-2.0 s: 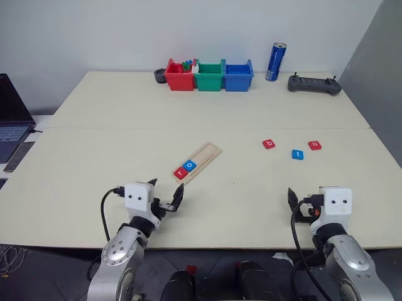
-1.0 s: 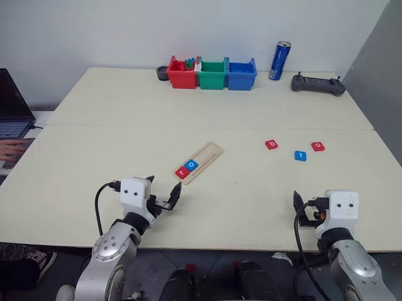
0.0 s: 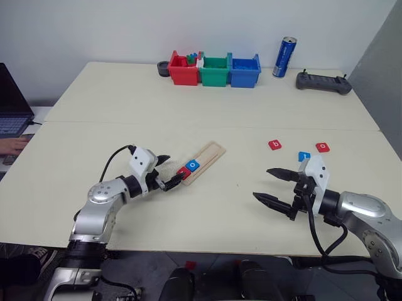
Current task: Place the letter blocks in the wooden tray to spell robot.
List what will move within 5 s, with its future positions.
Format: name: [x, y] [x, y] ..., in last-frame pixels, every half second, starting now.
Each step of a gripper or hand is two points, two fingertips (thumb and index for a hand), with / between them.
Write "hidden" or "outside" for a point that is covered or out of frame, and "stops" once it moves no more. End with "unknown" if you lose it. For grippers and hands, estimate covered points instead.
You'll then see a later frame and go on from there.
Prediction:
wooden tray: [200, 163] [201, 163] [201, 162] [210, 168] [251, 186] [262, 188] [255, 189] stops
red letter r block: [183, 172] [184, 172] [184, 171] [192, 176] [225, 185] [236, 186] [229, 186] stops
blue letter o block: [192, 165] [193, 165] [193, 164] [202, 170] [238, 184] [249, 185] [243, 186] stops
left gripper: [170, 157]/[185, 174] [179, 163]/[195, 179] [182, 163]/[196, 177] [191, 167]/[203, 184] [229, 175]/[232, 198] [240, 176]/[242, 199] [235, 177]/[235, 200] [232, 177]/[232, 201] [232, 176]/[232, 202] [216, 173]/[220, 200] [213, 175]/[224, 200]
right gripper: [252, 193]/[266, 171] [252, 194]/[266, 172] [252, 193]/[265, 171] [259, 195]/[272, 171] [276, 200]/[287, 174] [276, 197]/[288, 172] [276, 194]/[288, 170] [276, 193]/[288, 169] [276, 193]/[288, 169] [281, 195]/[296, 172] [284, 189]/[302, 170]
human hand: [18, 138]/[29, 140] [19, 138]/[30, 140] [20, 138]/[32, 139] [24, 136]/[36, 137] [21, 139]/[33, 139] [5, 129]/[12, 130] outside outside outside outside outside

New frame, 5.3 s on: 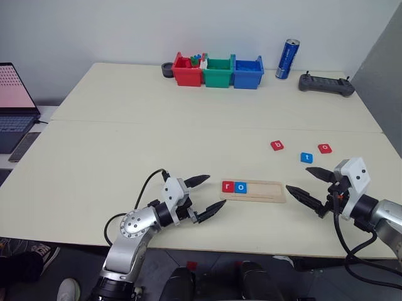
red letter b block: [277, 145] [276, 145] [274, 144] [274, 144] [273, 144] [273, 144] [291, 161] [307, 180] [307, 185] [307, 189] [307, 188]
left gripper: [210, 176]/[226, 200] [211, 179]/[226, 203] [212, 179]/[226, 204] [211, 177]/[225, 203] [211, 177]/[226, 203] [211, 177]/[226, 203] [211, 181]/[225, 207] [210, 184]/[225, 210] [211, 182]/[225, 208] stops
right gripper: [286, 185]/[305, 169] [296, 171]/[321, 161] [291, 157]/[320, 149] [264, 154]/[290, 142] [258, 150]/[284, 139] [263, 147]/[280, 140] [284, 165]/[299, 158] [301, 184]/[315, 177] [296, 169]/[316, 159] [284, 163]/[309, 149] [298, 191]/[306, 170]

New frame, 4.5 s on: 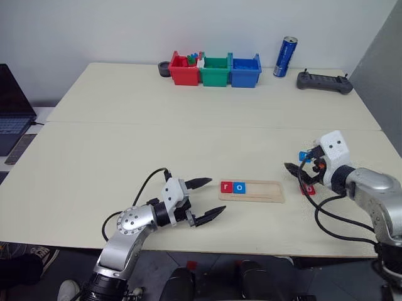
red letter b block: [307, 189] [307, 188] [306, 189] [293, 183] [266, 180] [256, 185] [254, 185] [253, 188] stops
right gripper: [284, 163]/[309, 149] [298, 191]/[306, 170] [303, 198]/[304, 181] [290, 190]/[291, 177] [264, 187]/[266, 174] [254, 192]/[255, 179] [252, 192]/[254, 179] [252, 199]/[252, 174] [291, 142]/[312, 126] [308, 140]/[335, 133] [313, 145]/[332, 140]

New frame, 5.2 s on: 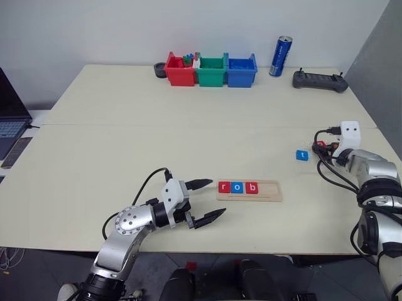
red letter o block: [320, 145] [318, 155] [310, 182] [307, 190] [307, 191] [307, 191] [308, 191] [308, 191] [308, 191] [295, 185] [278, 183]
left gripper: [213, 180]/[227, 208] [211, 181]/[224, 209] [209, 184]/[221, 212] [207, 184]/[219, 212] [207, 181]/[220, 208] [208, 180]/[221, 207] stops
right gripper: [313, 147]/[329, 143] [311, 157]/[325, 153] [305, 184]/[319, 180] [293, 193]/[320, 185] [293, 179]/[321, 166] [298, 183]/[314, 162] [312, 196]/[312, 169] [317, 201]/[315, 174] [307, 203]/[305, 177] [294, 194]/[293, 176] [277, 190]/[278, 176]

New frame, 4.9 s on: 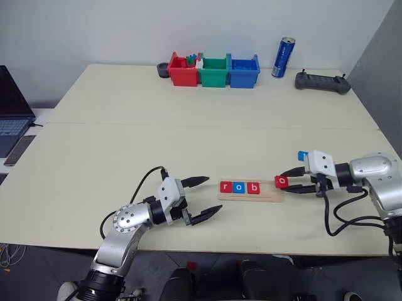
red letter o block: [281, 182] [269, 186] [269, 185] [268, 186] [266, 188] [266, 188] [266, 188] [265, 188] [262, 188] stops
right gripper: [280, 189]/[281, 175] [269, 193]/[269, 179] [268, 192]/[268, 178] [267, 193]/[267, 180] [266, 197]/[266, 179] [273, 195]/[273, 174] [276, 189]/[277, 179] [272, 188]/[273, 186] [268, 188]/[268, 186] [278, 172]/[282, 165] [291, 154]/[313, 150]

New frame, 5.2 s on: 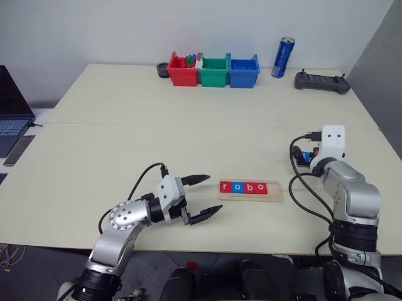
blue letter t block: [303, 156] [303, 155] [305, 159] [310, 170] [309, 181] [308, 191] [307, 189] [307, 190] [293, 187] [279, 186] [276, 188]
right gripper: [295, 148]/[327, 149] [296, 152]/[317, 153] [298, 160]/[312, 160] [302, 169]/[316, 167] [292, 167]/[311, 157] [283, 164]/[306, 147] [302, 198]/[305, 173] [306, 199]/[307, 181] [292, 194]/[293, 181] [279, 193]/[279, 179] [276, 195]/[276, 181]

